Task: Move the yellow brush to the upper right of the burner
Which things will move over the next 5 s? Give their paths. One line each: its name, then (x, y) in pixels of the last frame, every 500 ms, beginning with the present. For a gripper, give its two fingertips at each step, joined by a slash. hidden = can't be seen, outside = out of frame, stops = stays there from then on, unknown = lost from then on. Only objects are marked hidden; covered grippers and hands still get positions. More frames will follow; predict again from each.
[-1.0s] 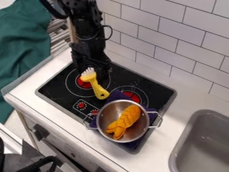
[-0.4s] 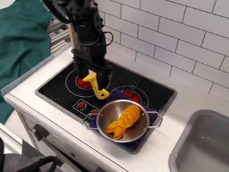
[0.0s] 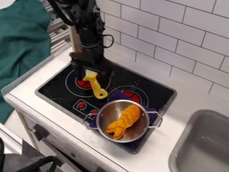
yellow brush: (94, 84) (98, 82) (99, 80) (98, 79) (107, 80) (120, 81) (137, 83) (154, 85) (154, 87) stops
black robot gripper: (80, 80)/(105, 85) (84, 79)/(108, 80) (86, 77)/(109, 76) (88, 74)/(107, 74) (99, 71)/(119, 76) (114, 70)/(134, 79) (130, 74)/(150, 82) (147, 78)/(166, 85) (145, 78)/(165, 84) (138, 68)/(160, 76) (131, 55)/(152, 64)

